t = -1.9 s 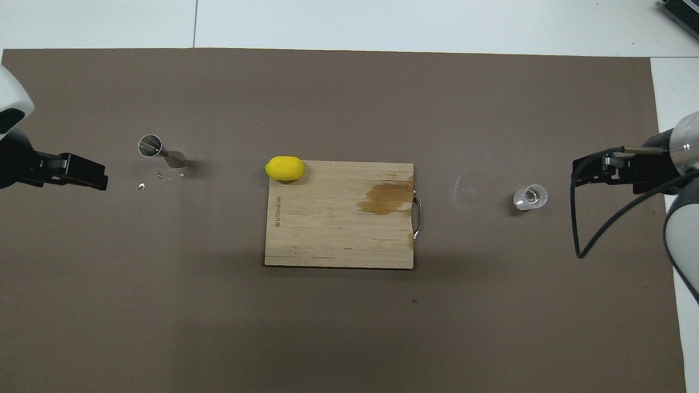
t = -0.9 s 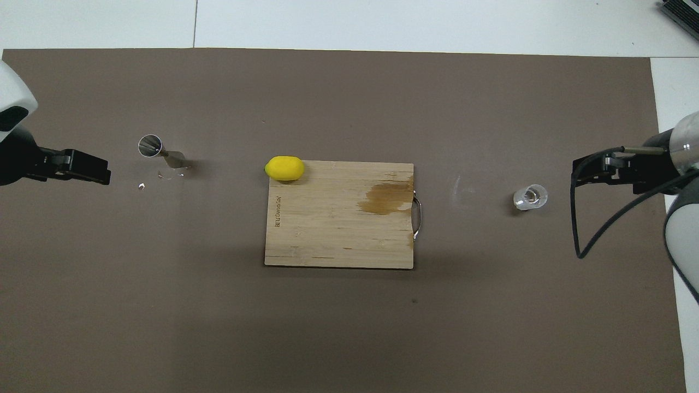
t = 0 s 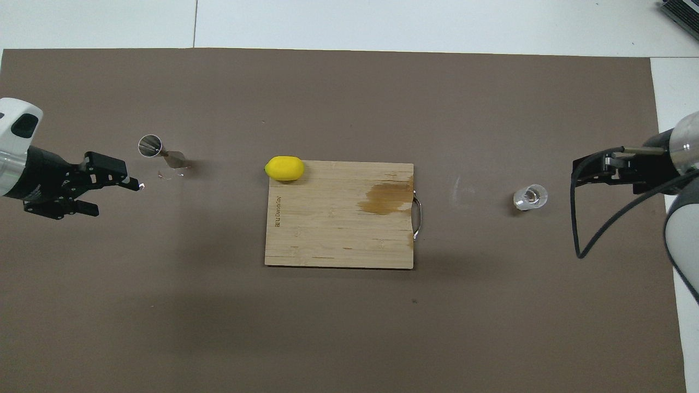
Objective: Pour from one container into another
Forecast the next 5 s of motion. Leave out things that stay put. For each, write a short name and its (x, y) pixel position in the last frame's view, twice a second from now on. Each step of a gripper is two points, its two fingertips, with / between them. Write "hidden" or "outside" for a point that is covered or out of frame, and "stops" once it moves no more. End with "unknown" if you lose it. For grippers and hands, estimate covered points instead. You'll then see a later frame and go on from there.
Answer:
metal jigger: (159, 151) (159, 151) (159, 151) (159, 151) (159, 151) (159, 151) (173, 146) (232, 137) (328, 166) (384, 191) (386, 191)
robot's left gripper: (136, 167)/(115, 206) (133, 147)/(145, 192) (131, 145)/(151, 180) (131, 137)/(154, 168) (138, 133)/(162, 163) (146, 137)/(161, 156) (159, 134)/(171, 151) (245, 120)/(255, 140) (350, 157)/(360, 179) (380, 179)/(391, 200) (383, 179)/(394, 199)

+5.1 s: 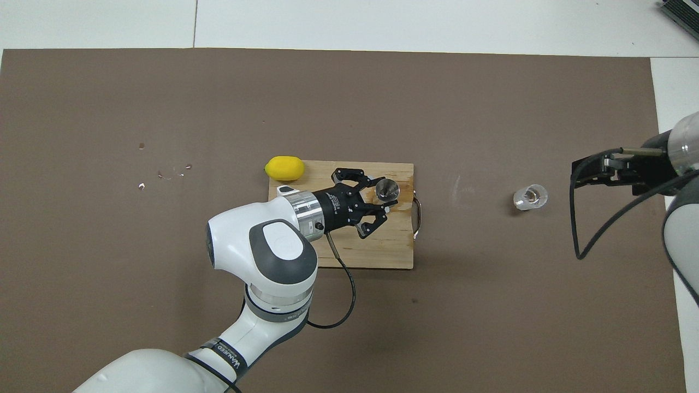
robot's left gripper: (383, 179)/(394, 199) (384, 181)/(394, 201) (383, 182)/(394, 201) (373, 173)/(392, 210) (363, 147)/(384, 189) (319, 117)/(333, 164) (239, 93)/(244, 141) (179, 113)/(157, 151) (157, 166)/(108, 173) (111, 193)/(51, 193) (105, 193)/(45, 194)
robot's right gripper: (634, 188)/(576, 181) (634, 189)/(576, 182) (634, 189)/(576, 182) (629, 189)/(576, 170) (617, 190)/(577, 154) (608, 192)/(588, 148) (587, 195)/(579, 151) (569, 209)/(564, 169) (554, 215)/(551, 178) (537, 216)/(534, 180) (525, 215)/(522, 180)

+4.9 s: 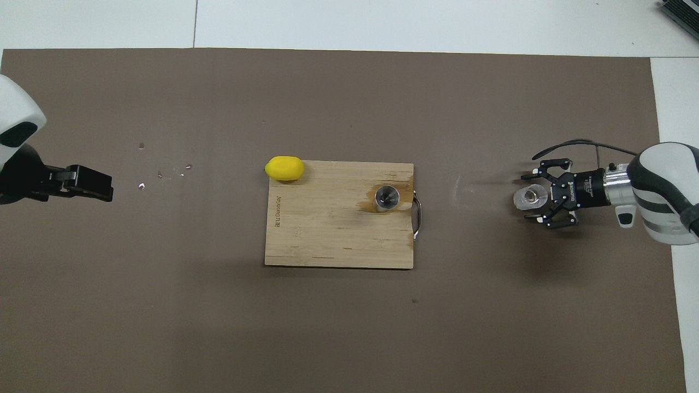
clear shot glass: (530, 198) (529, 197) (516, 183) (488, 172) (447, 169) (425, 168) (412, 174) (407, 178) (403, 181) (401, 184) (400, 188)
robot's right gripper: (525, 215)/(522, 179) (520, 206)/(518, 187) (510, 193)/(509, 172) (470, 183)/(470, 162) (441, 185)/(439, 163) (424, 184)/(423, 162) (413, 188)/(411, 166) (412, 190)/(409, 168) stops

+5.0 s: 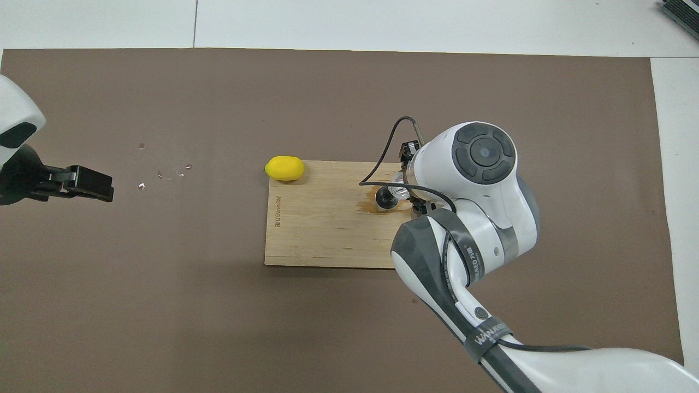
clear shot glass: (400, 188) (401, 190) (401, 190) (396, 192) (399, 190) (400, 191) (403, 186) (420, 177) (457, 175) (499, 192) (513, 203)
robot's right gripper: (412, 194)/(406, 172) (416, 195)/(409, 173) (417, 196)/(410, 174) (411, 199)/(403, 177) (415, 197)/(408, 175) (413, 197)/(408, 175) (409, 199)/(405, 176) (418, 190)/(417, 167) (451, 190)/(451, 169) (489, 204)/(489, 183) (506, 215)/(504, 196)

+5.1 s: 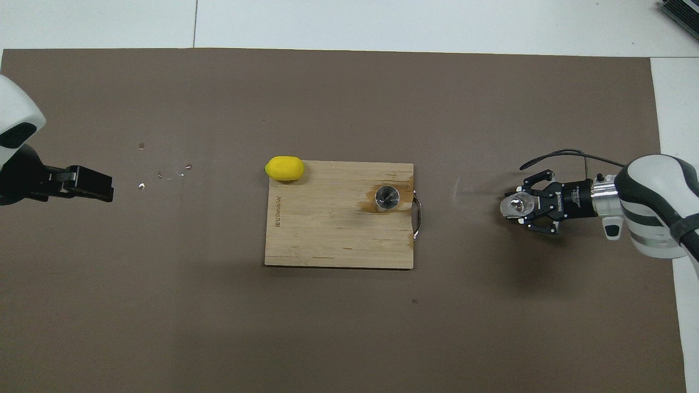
robot's right gripper: (507, 216)/(506, 196) (511, 220)/(509, 198) (529, 232)/(526, 195) (564, 233)/(555, 195) (575, 230)/(549, 197) (550, 221)/(509, 206) (580, 193)/(531, 179) (608, 191)/(552, 175) (612, 199)/(556, 183) (615, 189)/(558, 182) (623, 190)/(565, 188)

